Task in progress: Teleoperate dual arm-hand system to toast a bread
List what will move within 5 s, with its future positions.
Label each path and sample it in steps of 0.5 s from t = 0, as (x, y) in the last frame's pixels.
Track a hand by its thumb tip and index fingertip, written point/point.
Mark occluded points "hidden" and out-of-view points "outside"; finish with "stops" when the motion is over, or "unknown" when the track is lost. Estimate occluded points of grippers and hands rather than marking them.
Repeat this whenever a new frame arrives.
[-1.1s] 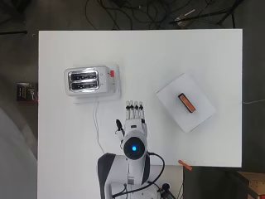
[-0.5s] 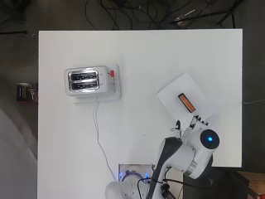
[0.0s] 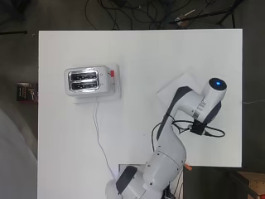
slice of bread: hidden hidden hidden (185, 97) (142, 88) (100, 79) (78, 75) (84, 75) stops
five-fingered robot hand: (182, 109)/(195, 99) (185, 108)/(193, 102) (188, 107)/(193, 103) (185, 101)/(190, 96) (144, 92)/(147, 86) (103, 83)/(103, 77) (83, 78)/(81, 72) (97, 78)/(97, 70) (111, 76)/(113, 66) (113, 75)/(117, 62) (116, 74)/(121, 58)

